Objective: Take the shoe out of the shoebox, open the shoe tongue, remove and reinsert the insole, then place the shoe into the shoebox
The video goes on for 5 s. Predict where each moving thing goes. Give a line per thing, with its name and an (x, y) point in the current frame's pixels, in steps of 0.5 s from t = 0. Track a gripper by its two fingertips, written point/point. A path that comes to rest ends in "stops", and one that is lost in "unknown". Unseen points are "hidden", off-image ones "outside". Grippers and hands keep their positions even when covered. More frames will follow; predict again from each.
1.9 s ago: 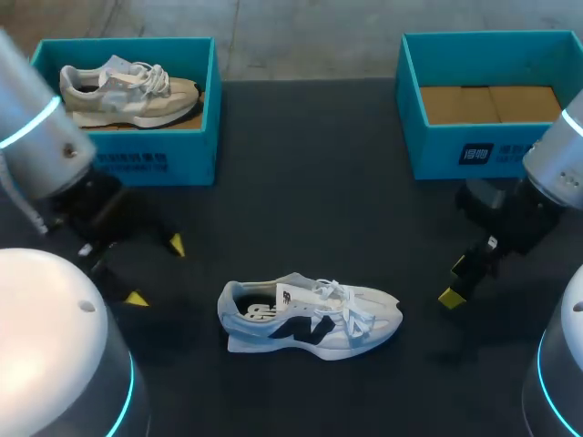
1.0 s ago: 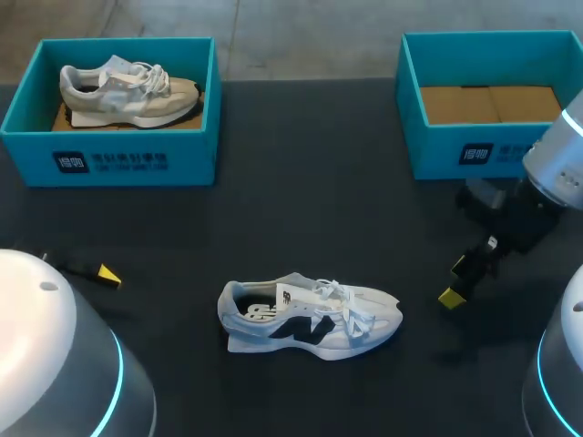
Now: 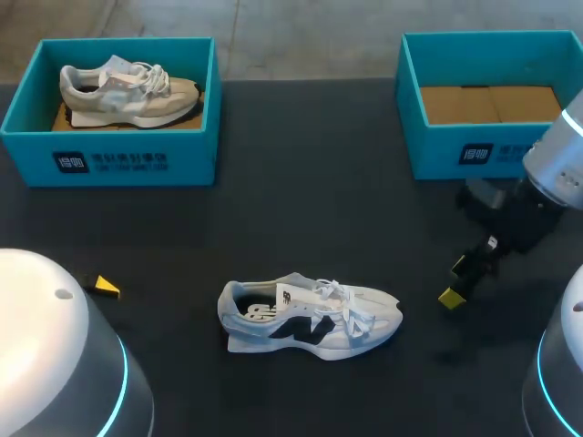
robot's left gripper: (118, 297)/(102, 347) (134, 300)/(125, 346) (156, 302)/(151, 347) (177, 296)/(174, 341) (196, 290)/(193, 333) (210, 291)/(205, 333) (223, 295)/(217, 338) (230, 297)/(225, 339) (239, 294)/(234, 337) (248, 293)/(243, 334) (257, 295)/(252, 337)

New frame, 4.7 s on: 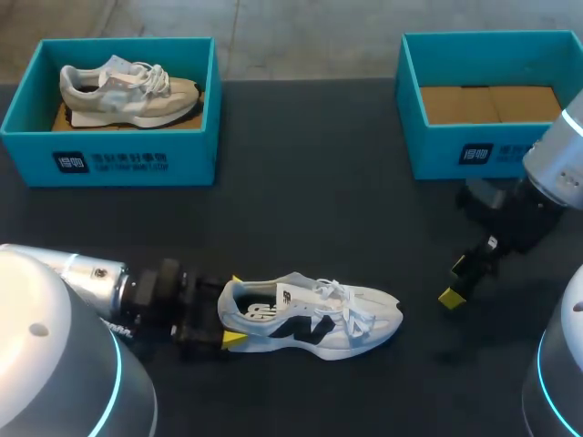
robot's left gripper: (250, 293)/(245, 335) (260, 297)/(255, 339) stops
robot's right gripper: (446, 304)/(456, 278) (446, 304)/(456, 278) (446, 304)/(456, 278) (446, 304)/(456, 278) (445, 303)/(454, 275) (404, 287)/(433, 266) (360, 282)/(405, 265) (350, 289)/(400, 274) (326, 285)/(382, 273) (287, 291)/(342, 278) (270, 290)/(323, 275)

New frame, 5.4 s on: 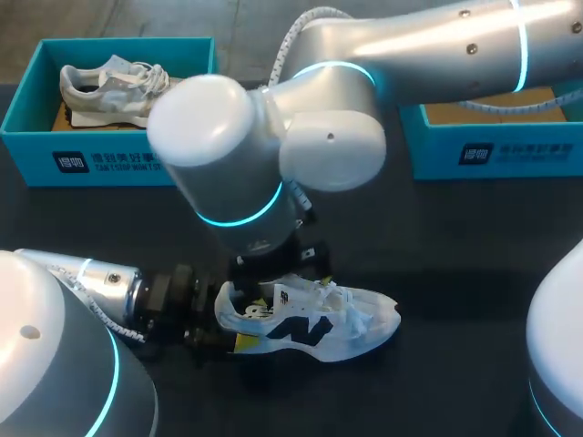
robot's right gripper: (268, 301)/(320, 284) (266, 308)/(316, 288) (276, 313)/(322, 290) (284, 308)/(330, 284) (298, 297)/(339, 281) (305, 298)/(326, 293) (310, 297)/(311, 297) (331, 298)/(332, 298) (364, 296)/(366, 296) (378, 298)/(380, 297) (375, 301)/(386, 300)

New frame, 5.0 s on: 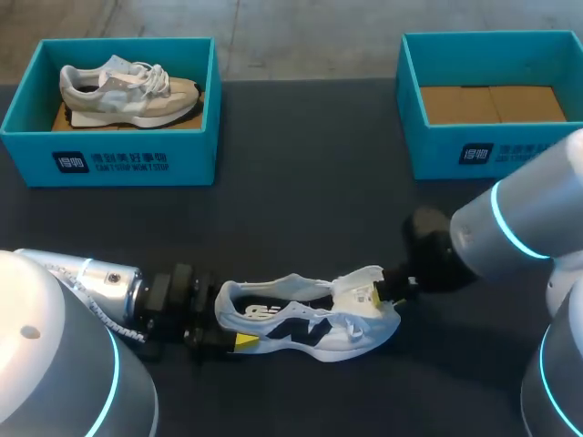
robot's right gripper: (375, 301)/(386, 300) (366, 296)/(402, 285) (362, 279)/(400, 249) (359, 267)/(371, 236) (341, 251)/(341, 251) (343, 253)/(343, 253) (305, 264)/(305, 264) (285, 274)/(285, 274) (277, 288)/(277, 288) (271, 300)/(271, 300) (278, 305)/(278, 305)

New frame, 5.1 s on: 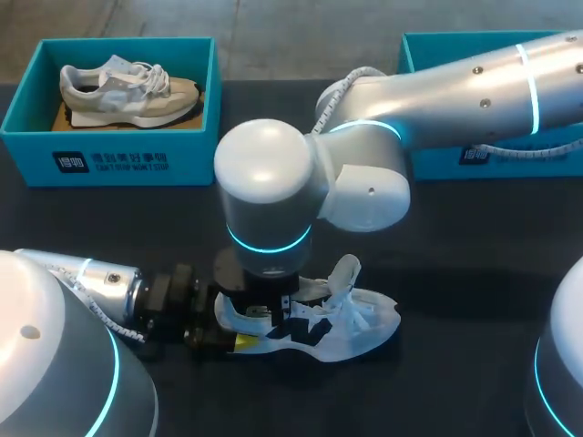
robot's right gripper: (279, 307)/(279, 307) (291, 313)/(291, 313) (301, 311)/(301, 311) (306, 313)/(307, 303) (309, 320)/(310, 308) (309, 325)/(311, 312) (305, 333)/(306, 321) (298, 334)/(298, 334) (295, 338)/(295, 338) (295, 330)/(295, 330) (296, 320)/(296, 320)

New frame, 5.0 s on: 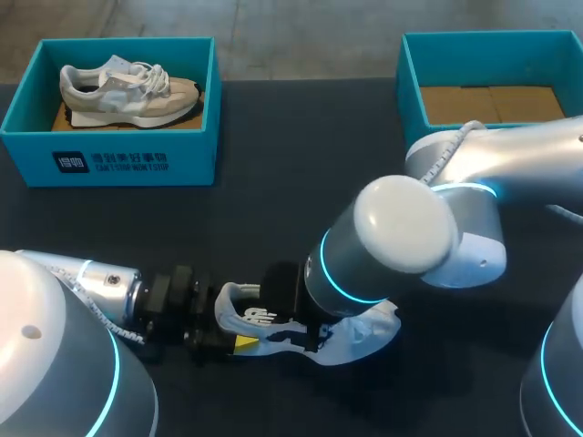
robot's right gripper: (296, 320)/(296, 320) (303, 308)/(303, 308) (295, 300)/(295, 300) (294, 311)/(294, 311) (297, 313)/(297, 313) (298, 316)/(299, 313) (301, 323)/(304, 309) (298, 325)/(301, 312) (295, 335)/(297, 321) (294, 333)/(294, 330) (293, 335)/(293, 333)

